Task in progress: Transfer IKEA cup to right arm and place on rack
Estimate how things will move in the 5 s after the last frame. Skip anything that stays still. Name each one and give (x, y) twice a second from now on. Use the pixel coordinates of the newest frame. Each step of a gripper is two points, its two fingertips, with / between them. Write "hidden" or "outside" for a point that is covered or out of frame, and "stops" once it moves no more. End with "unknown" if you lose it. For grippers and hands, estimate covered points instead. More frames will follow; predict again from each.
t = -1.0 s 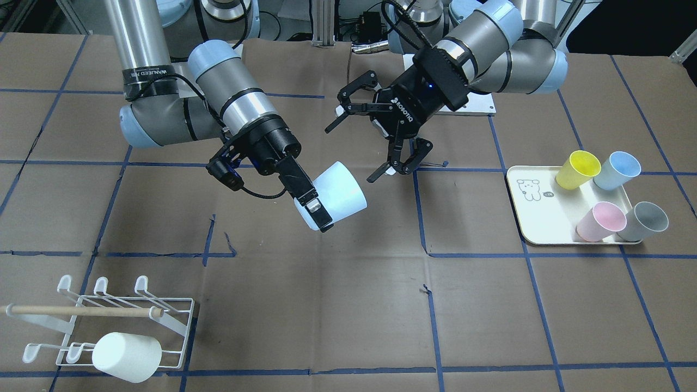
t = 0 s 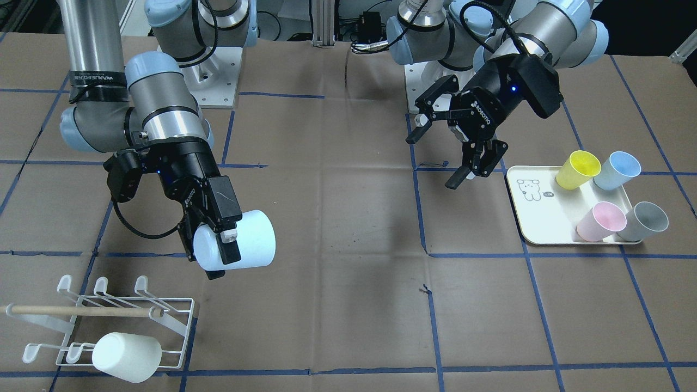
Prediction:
pale blue cup: (235, 242) (138, 280) (41, 317) (9, 338) (10, 350) (15, 354) (20, 354) (22, 353) (35, 351) (48, 348) (47, 348)
robot's left gripper: (457, 197)/(420, 160) (469, 209)/(427, 195) (487, 161)/(439, 162) (510, 137)/(459, 138) (505, 141)/(454, 142) (502, 149)/(452, 150) (507, 160)/(455, 161) stops
robot's right gripper: (218, 270)/(198, 285) (104, 298)/(70, 307) outside outside outside outside (6, 382)/outside (7, 379)/outside (14, 374)/outside (6, 373)/outside outside

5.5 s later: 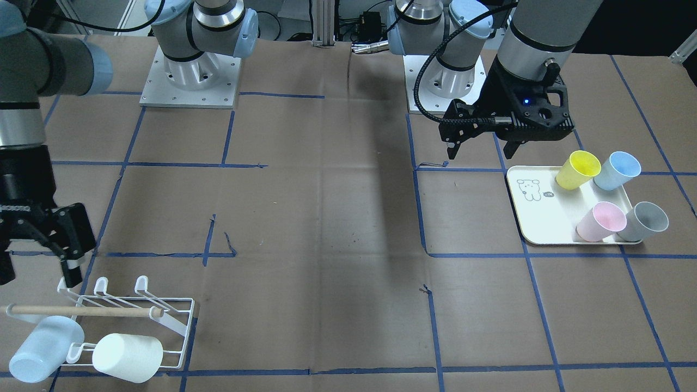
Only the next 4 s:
robot's right gripper: (64, 290)/(3, 287) (154, 224)/(100, 226) (188, 158)/(140, 158) (198, 127)/(145, 127) (208, 131)/(155, 128) (208, 135)/(154, 132) (208, 137)/(155, 134) stops

